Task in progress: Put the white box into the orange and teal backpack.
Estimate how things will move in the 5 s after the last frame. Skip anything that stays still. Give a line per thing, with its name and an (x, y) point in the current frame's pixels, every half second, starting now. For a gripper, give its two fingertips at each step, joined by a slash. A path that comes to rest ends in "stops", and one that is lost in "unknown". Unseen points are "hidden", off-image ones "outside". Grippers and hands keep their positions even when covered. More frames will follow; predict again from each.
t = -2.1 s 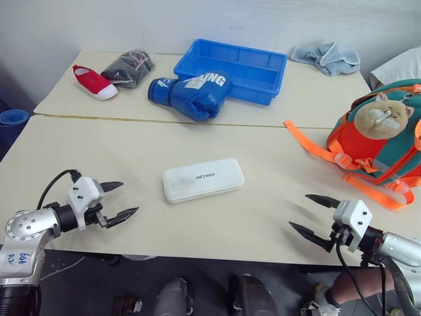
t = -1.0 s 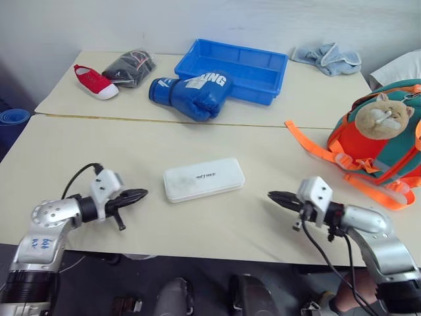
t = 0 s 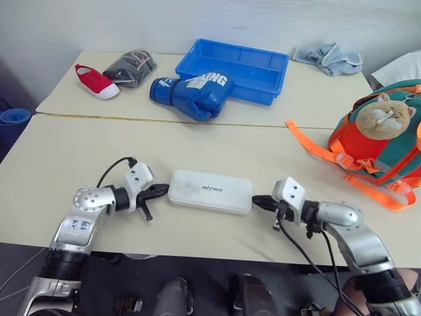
white plastic box: (210, 192) (216, 195) (223, 196) (224, 200) (221, 206) (226, 208) (214, 205) (212, 197) (216, 195) (214, 196) (212, 194)
orange and teal backpack: (388, 137) (392, 140) (397, 144) (395, 142) (389, 138) (393, 142) (393, 142) (393, 142) (391, 140) stops
tan plush keychain: (382, 118) (385, 120) (393, 124) (389, 123) (382, 119) (389, 122) (389, 122) (389, 122) (386, 120) stops
left gripper: (170, 186)/(168, 190) (169, 187)/(167, 192) (187, 181)/(178, 186) (199, 185)/(189, 191) (197, 189)/(188, 196) (203, 190)/(193, 197) (206, 200)/(197, 203) (197, 198)/(190, 201) (199, 202)/(193, 199) (197, 203)/(191, 199) (195, 201)/(189, 198)
right gripper: (252, 197)/(252, 199) (271, 203)/(271, 205) (270, 196)/(270, 199) (271, 198)/(271, 201) (286, 205)/(286, 207) (270, 219)/(270, 221) (258, 211)/(258, 213) (308, 219)/(301, 226) (383, 223)/(383, 227) (390, 208)/(391, 213) (393, 203)/(394, 208)

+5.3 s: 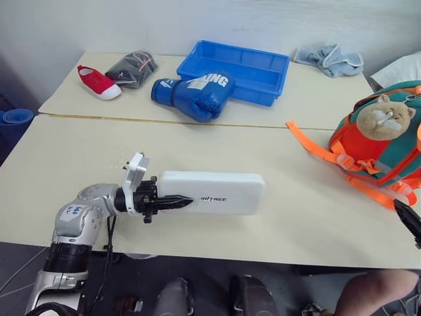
white plastic box: (211, 193) (201, 182) (184, 169) (165, 157) (185, 140) (200, 120) (218, 115) (256, 138) (303, 142) hidden hidden
orange and teal backpack: (389, 138) (369, 140) (344, 142) (308, 150) (311, 156) (315, 161) (320, 165) (322, 165) (322, 163) (311, 162) (311, 163)
tan plush keychain: (384, 119) (345, 119) (298, 120) (242, 136) (263, 148) (272, 157) (275, 162) (275, 162) (275, 157) (266, 163) (265, 163)
left gripper: (194, 199)/(188, 197) (185, 189)/(179, 187) (171, 175)/(165, 174) (154, 163)/(149, 162) (170, 150)/(164, 149) (183, 133)/(176, 131) (197, 127)/(191, 125) (237, 149)/(236, 137) (293, 152)/(295, 136) (276, 157)/(284, 125) (247, 169)/(254, 130)
right gripper: (395, 199)/(395, 204) (353, 181)/(356, 184) (292, 170)/(296, 172) (246, 186)/(251, 185) (278, 191)/(282, 190) (290, 200)/(294, 198) (291, 208)/(295, 206) (290, 206)/(294, 203) (286, 203)/(290, 200) (282, 200)/(286, 197) (282, 200)/(287, 197)

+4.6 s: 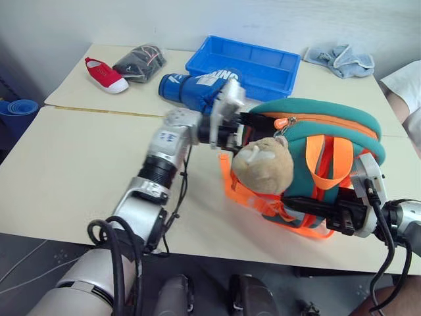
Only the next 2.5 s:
orange and teal backpack: (309, 161) (311, 164) (314, 166) (312, 165) (306, 158) (299, 152)
tan plush keychain: (263, 165) (265, 162) (272, 166) (266, 168) (240, 169) (214, 171)
left gripper: (268, 159)/(278, 122) (241, 171)/(248, 132) (264, 175)/(267, 146) (264, 174)/(264, 155) (240, 176)/(239, 158) (215, 177)/(214, 161)
right gripper: (281, 199)/(285, 197) (282, 200)/(287, 197) (283, 202)/(288, 199) (284, 199)/(289, 196) (286, 192)/(293, 186) (287, 185)/(296, 176)

